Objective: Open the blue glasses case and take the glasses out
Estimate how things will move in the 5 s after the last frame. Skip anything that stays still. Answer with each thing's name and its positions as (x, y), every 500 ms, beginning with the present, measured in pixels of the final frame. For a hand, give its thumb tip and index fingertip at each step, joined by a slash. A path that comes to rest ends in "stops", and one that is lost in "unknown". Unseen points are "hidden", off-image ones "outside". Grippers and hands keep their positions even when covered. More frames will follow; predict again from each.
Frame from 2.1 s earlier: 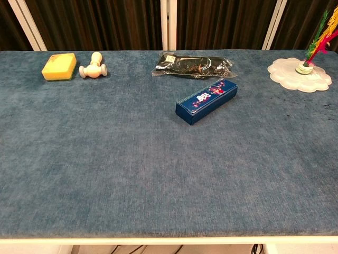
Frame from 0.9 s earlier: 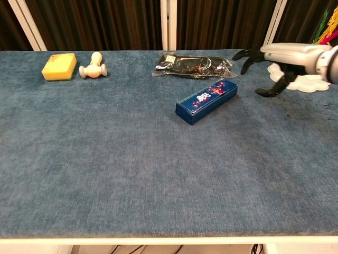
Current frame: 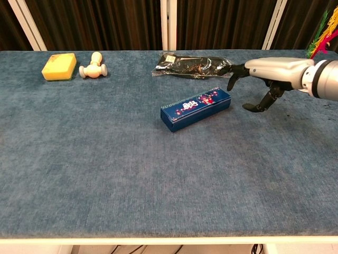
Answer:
blue glasses case: (196, 109) (196, 109) (196, 109) (196, 109) (196, 109) (216, 117) (217, 120) (217, 123) (203, 118) (180, 110) (175, 110)
five-fingered robot hand: (243, 106)/(229, 90) (223, 103)/(209, 86) (206, 111)/(194, 95) (206, 108)/(195, 95) (204, 105)/(194, 96) (215, 97)/(209, 94) (208, 104)/(195, 89) (211, 124)/(182, 89) (224, 132)/(194, 90) (207, 112)/(189, 81) (192, 130)/(168, 106)

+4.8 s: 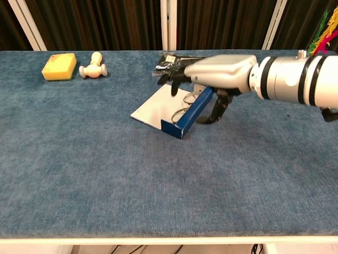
blue glasses case: (175, 110) (175, 110) (183, 105) (185, 104) (178, 106) (167, 120) (166, 138) (166, 138) (199, 141) stops
wire-framed glasses: (187, 108) (187, 108) (195, 100) (197, 98) (189, 98) (172, 107) (169, 122) (169, 122) (187, 128) stops
five-fingered robot hand: (198, 121)/(173, 95) (180, 149)/(157, 126) (230, 134)/(211, 116) (242, 98)/(228, 97) (215, 82)/(204, 86) (183, 96)/(173, 93) (188, 125)/(171, 104) (196, 136)/(170, 89) (220, 120)/(199, 77) (208, 112)/(191, 88) (192, 117)/(177, 102)

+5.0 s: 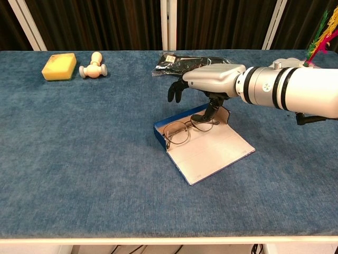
blue glasses case: (201, 141) (201, 141) (200, 137) (198, 125) (193, 113) (191, 106) (195, 111) (195, 114) stops
wire-framed glasses: (190, 128) (190, 128) (188, 124) (187, 112) (184, 101) (187, 98) (199, 115) (204, 125) (204, 125) (204, 125) (202, 121)
five-fingered robot hand: (192, 117)/(177, 102) (190, 116)/(176, 112) (188, 113)/(179, 109) (187, 101)/(178, 97) (184, 88)/(176, 83) (185, 80)/(177, 75) (188, 88)/(178, 79) (196, 104)/(184, 76) (203, 120)/(193, 111) (203, 123)/(198, 119) (203, 119)/(201, 116)

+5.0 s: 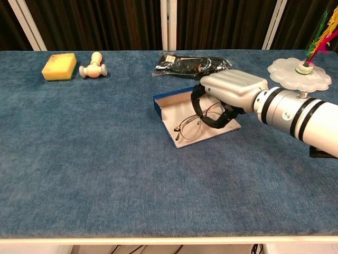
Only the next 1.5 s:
wire-framed glasses: (202, 121) (166, 143) (148, 160) (145, 163)
five-fingered robot hand: (203, 119)/(201, 116) (169, 139)/(166, 137) (173, 146)/(149, 118) outside

